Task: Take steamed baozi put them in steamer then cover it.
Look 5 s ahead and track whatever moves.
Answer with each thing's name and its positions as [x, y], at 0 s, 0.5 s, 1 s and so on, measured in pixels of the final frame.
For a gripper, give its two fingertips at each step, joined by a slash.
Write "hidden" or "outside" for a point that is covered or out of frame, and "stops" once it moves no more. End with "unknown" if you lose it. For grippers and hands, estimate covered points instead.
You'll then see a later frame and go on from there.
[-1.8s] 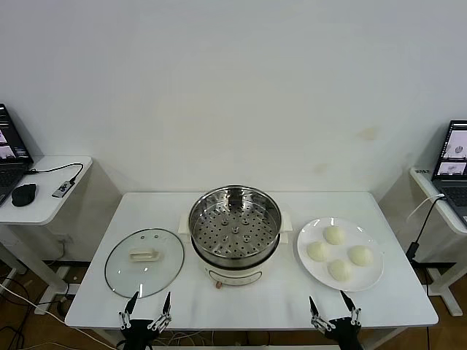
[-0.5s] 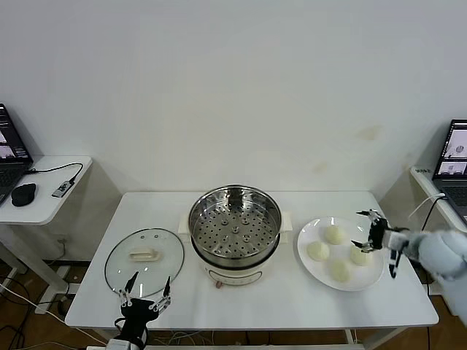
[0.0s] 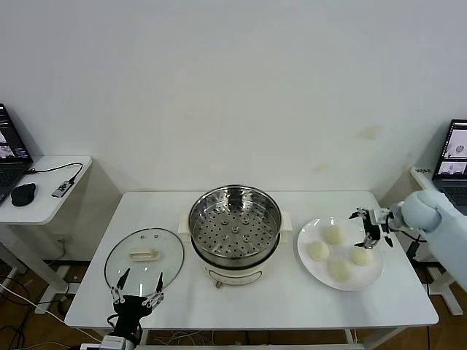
white baozi: [334, 235] [334, 235] [334, 234] [333, 234] [334, 222] [326, 202] [281, 175] [238, 188] [232, 199] [232, 206] [231, 206]
robot's left gripper: [129, 268]/[162, 272] [124, 267]/[158, 271] [123, 265]/[157, 269] [123, 265]/[157, 269] [123, 264]/[157, 269] [126, 263]/[159, 268] [127, 264]/[160, 268] [123, 264]/[156, 267] [121, 263]/[154, 266] stops
robot's right gripper: [349, 220]/[354, 245] [340, 222]/[346, 245] [337, 222]/[342, 243] [334, 227]/[338, 243] [336, 220]/[340, 235] [317, 178]/[322, 195] [257, 168]/[266, 185] [227, 188]/[242, 200] [225, 199]/[242, 205] [223, 198]/[248, 205] [245, 177]/[265, 195]

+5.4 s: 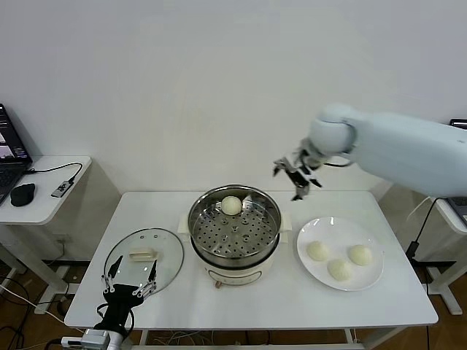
white baozi: [317, 251] [317, 251] [317, 251] [317, 251] [317, 251] [320, 245] [321, 225] [285, 196] [239, 198] [219, 209] [214, 215]
robot's right gripper: [296, 181]/[309, 206] [333, 210]/[341, 237] [326, 229]/[333, 254] [318, 236]/[324, 260] [316, 240]/[321, 261] [318, 239]/[322, 256] [320, 208]/[324, 226] [276, 178]/[278, 198] [228, 192]/[230, 211] [211, 209]/[213, 227] [213, 205]/[216, 230]

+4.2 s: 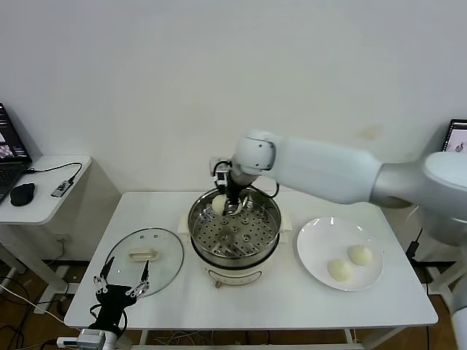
white baozi: [222, 205] [217, 211] [212, 217] [209, 221] stops
white baozi: [339, 270] [339, 270] [339, 270] [339, 270] [339, 270] [339, 270] [339, 270] [339, 270] [340, 265] [310, 238] [279, 210]
robot's left gripper: [115, 256]/[149, 260] [114, 255]/[149, 259] [115, 252]/[150, 257] [121, 250]/[156, 256] [124, 251]/[158, 257] [123, 253]/[157, 258] [121, 254]/[155, 259] [121, 254]/[155, 259] [121, 253]/[155, 259] stops
robot's right gripper: [219, 199]/[221, 218] [209, 210]/[211, 229] [222, 199]/[226, 224] [282, 197]/[291, 224] [336, 227]/[347, 254] [348, 252]/[359, 279] [344, 255]/[353, 281] [337, 259]/[344, 281] [341, 256]/[347, 274] [340, 216]/[346, 234] [281, 186]/[289, 204]

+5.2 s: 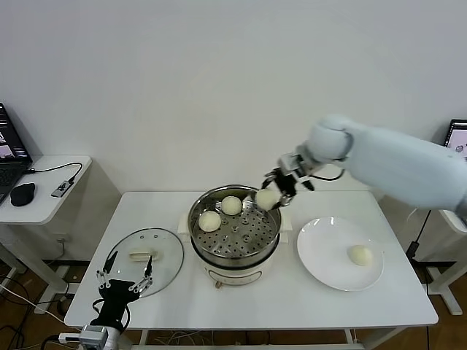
white baozi: [267, 199] [243, 222] [229, 238] stops
white baozi: [360, 255] [360, 255] [360, 255] [360, 255] [360, 255] [360, 255] [360, 255] [360, 255] [360, 255] [358, 249] [350, 234]
robot's right gripper: [256, 195]/[267, 213] [225, 222]/[242, 234] [220, 237]/[240, 245] [220, 228]/[247, 239] [261, 193]/[280, 214] [333, 202]/[342, 228] [368, 225]/[376, 251] [370, 233]/[375, 258] [365, 241]/[369, 265] [361, 245]/[365, 264] [361, 244]/[365, 259]

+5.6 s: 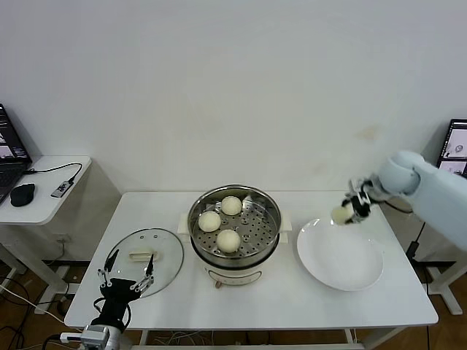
white baozi: [341, 215] [299, 206] [261, 201] [249, 214] [249, 222] stops
robot's left gripper: [119, 249]/[154, 254] [119, 248]/[153, 253] [116, 248]/[151, 253] [115, 248]/[150, 252] [115, 249]/[150, 253] [118, 248]/[152, 252] [120, 249]/[154, 254] [121, 252]/[155, 256] [121, 252]/[155, 257] [117, 252]/[146, 266] [126, 243]/[138, 262]
robot's right gripper: [342, 205]/[345, 221] [299, 185]/[301, 202] [261, 192]/[263, 209] [252, 207]/[253, 224] [252, 214]/[254, 230] [263, 202]/[264, 228] [271, 192]/[268, 219] [278, 172]/[263, 198] [330, 176]/[301, 191] [416, 216]/[378, 218] [461, 254]/[419, 249]

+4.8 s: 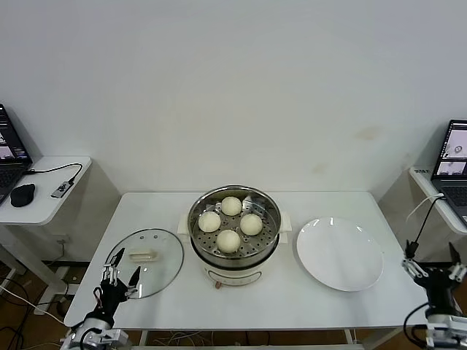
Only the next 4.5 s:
glass lid with cream handle: [144, 262] [144, 262] [144, 262] [144, 262] [140, 258] [133, 254] [117, 230] [157, 221] [207, 218] [233, 218]
robot's left gripper: [124, 248]/[142, 266] [129, 236]/[138, 255] [137, 232]/[142, 250] [139, 227]/[143, 243] [143, 232]/[144, 238] [134, 228]/[134, 230] [112, 200]/[113, 202] [145, 188]/[146, 190] [202, 185]/[203, 187] [233, 185]/[233, 187]
robot's right gripper: [450, 242]/[409, 239] [466, 266]/[423, 259] outside/[430, 267] outside/[427, 270] [465, 280]/[422, 272] [458, 277]/[416, 271] [446, 273]/[405, 269] [429, 273]/[390, 269] [414, 272]/[377, 270] [407, 274]/[371, 272]

